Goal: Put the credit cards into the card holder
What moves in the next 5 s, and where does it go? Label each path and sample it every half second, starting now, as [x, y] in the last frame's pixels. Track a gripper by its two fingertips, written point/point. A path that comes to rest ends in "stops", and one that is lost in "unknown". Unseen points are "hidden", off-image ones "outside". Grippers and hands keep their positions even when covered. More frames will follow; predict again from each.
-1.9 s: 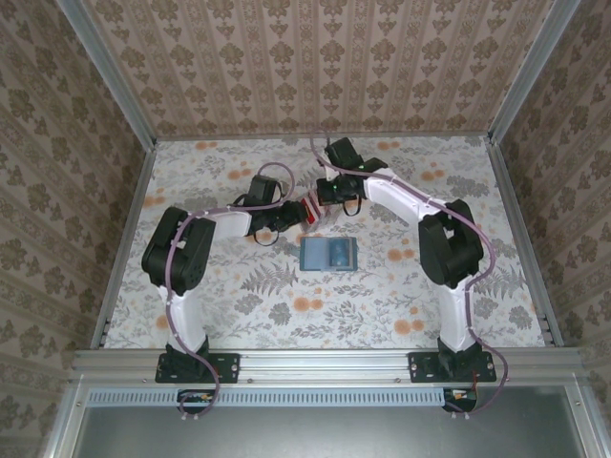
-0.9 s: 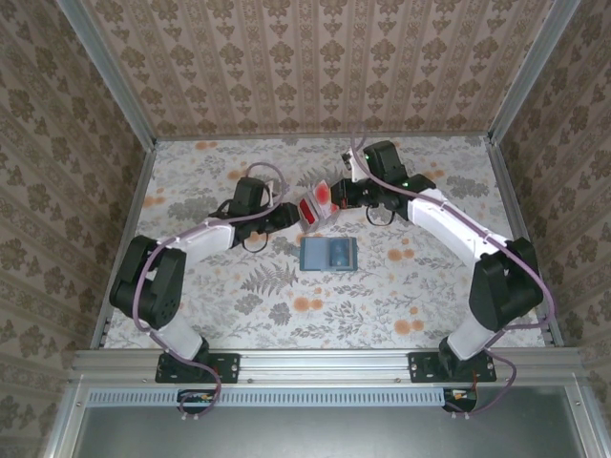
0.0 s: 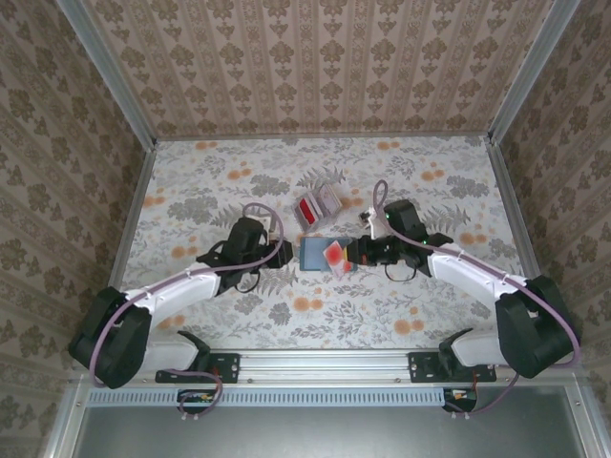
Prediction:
card with red circles: [337, 259] [340, 261] [339, 257] [337, 254] [335, 251] [331, 251] [327, 250] [321, 250] stops
robot's left gripper: [280, 249]/[289, 249] [285, 263]/[295, 263] [290, 256]/[300, 256] [294, 257]/[303, 257] [297, 257]/[306, 257] [299, 259]/[308, 259] [301, 261]/[310, 260] [301, 260]/[308, 260] [299, 259]/[306, 259] [296, 241]/[305, 241] [301, 240]/[308, 240]
robot's right gripper: [343, 255]/[343, 255] [346, 259]/[346, 259] [346, 255]/[346, 255] [343, 253]/[343, 253] [342, 248]/[342, 248] [336, 249]/[336, 249] [334, 249]/[334, 249] [326, 251]/[327, 251] [326, 252]/[333, 253] [358, 248]/[367, 250] [360, 255]/[369, 257]

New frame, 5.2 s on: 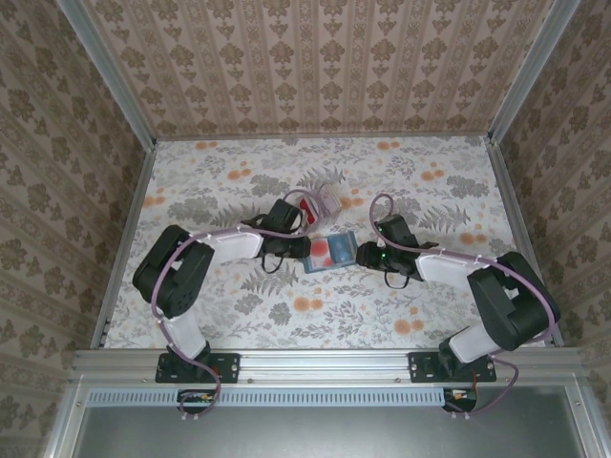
blue card holder: [330, 252] [333, 256] [335, 261] [336, 263] [336, 265] [332, 271] stops
card with red circles: [320, 253] hidden hidden hidden [342, 270] stops
robot's left gripper: [301, 249]/[306, 250] [315, 278]/[319, 279] [347, 291]/[352, 292] [343, 274]/[351, 276] [296, 240]/[304, 239] [273, 234]/[281, 231] [276, 233]/[286, 230] [287, 220]/[296, 217] [293, 221]/[302, 217] stops
robot's right gripper: [359, 256]/[368, 258] [358, 255]/[367, 257] [348, 250]/[357, 253] [340, 247]/[348, 248] [338, 245]/[347, 246] [316, 251]/[324, 250] [318, 219]/[329, 218] [311, 204]/[323, 202] [306, 205]/[318, 203] stops

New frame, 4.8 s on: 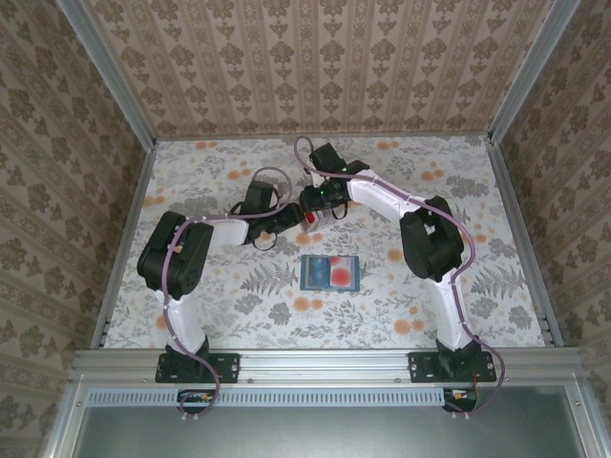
pale pink card: [320, 203] [320, 203] [320, 203] [320, 203] [321, 198] [325, 201] [334, 246] [339, 273] stops
robot's left gripper: [295, 219]/[302, 215] [294, 220]/[302, 216] [294, 220]/[302, 216] [294, 220]/[302, 216] [294, 220]/[302, 216] [296, 222]/[304, 218] [296, 222]/[305, 219] [296, 249]/[305, 249] [298, 266]/[306, 266] [303, 274]/[310, 274] [303, 273]/[310, 274]
robot's right gripper: [305, 207]/[317, 204] [307, 205]/[317, 203] [313, 203]/[317, 203] [317, 201]/[318, 200] [321, 195]/[321, 195] [327, 195]/[328, 195] [338, 246]/[338, 246] [343, 272]/[343, 272] [339, 269]/[340, 269] [342, 269]/[342, 269] [345, 267]/[345, 267]

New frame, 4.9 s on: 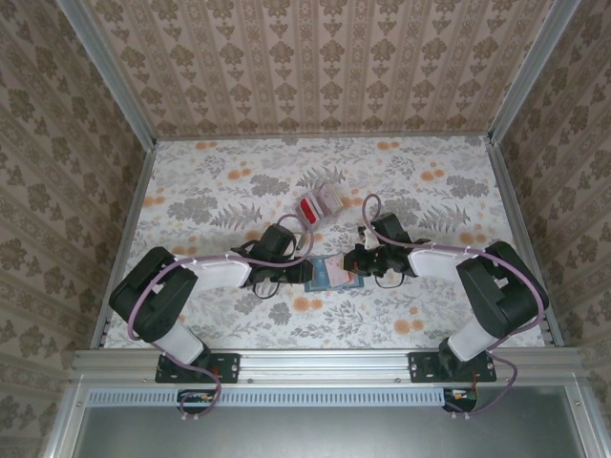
pale pink card: [337, 270] [342, 273] [345, 269] [341, 269] [340, 265] [338, 265] [336, 264] [331, 265] [325, 268] stops
robot's right gripper: [343, 267]/[344, 267] [348, 270]/[348, 271] [349, 265]/[349, 265] [345, 266]/[345, 266] [344, 260]/[344, 260] [344, 265]/[344, 265] [342, 262]/[342, 262] [336, 264]/[336, 264] [327, 266]/[327, 266] [326, 265]/[332, 266] [346, 262]/[355, 263]

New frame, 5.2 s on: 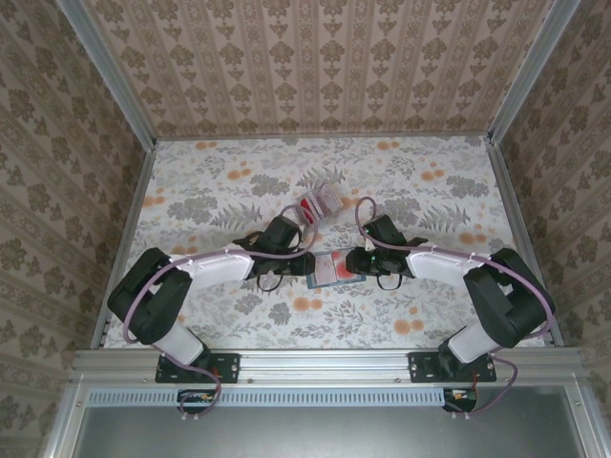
robot's left gripper: [304, 265]/[312, 266] [320, 259]/[327, 260] [320, 264]/[327, 265] [322, 265]/[326, 265] [323, 266]/[325, 266] [323, 266]/[325, 266] [324, 265]/[325, 266] [324, 265]/[326, 265] [321, 261]/[324, 261] [328, 257]/[330, 257] [327, 258]/[329, 258]

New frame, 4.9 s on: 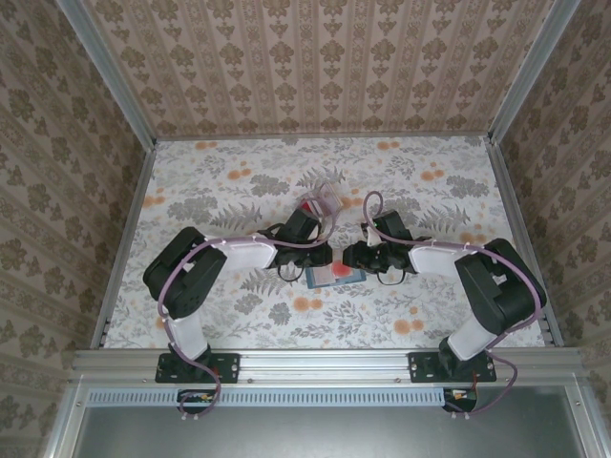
card with red circles: [341, 262] [340, 261] [339, 262] [338, 262] [342, 261] [337, 265] hidden [323, 271] stops
robot's left gripper: [327, 258]/[329, 258] [327, 258]/[329, 257] [327, 258]/[329, 257] [326, 257]/[330, 257] [322, 258]/[327, 257] [309, 250]/[316, 249] [289, 247]/[297, 245] [285, 248]/[292, 247] [286, 249]/[293, 247] [288, 237]/[295, 235] [291, 222]/[298, 219]
robot's right gripper: [343, 261]/[352, 263] [348, 258]/[357, 261] [340, 260]/[349, 263] [342, 260]/[343, 261] [344, 260]/[345, 260] [336, 263]/[338, 263] [322, 268]/[329, 267] [311, 270]/[322, 268] [306, 271]/[318, 269] [310, 248]/[322, 247] [313, 207]/[325, 206]

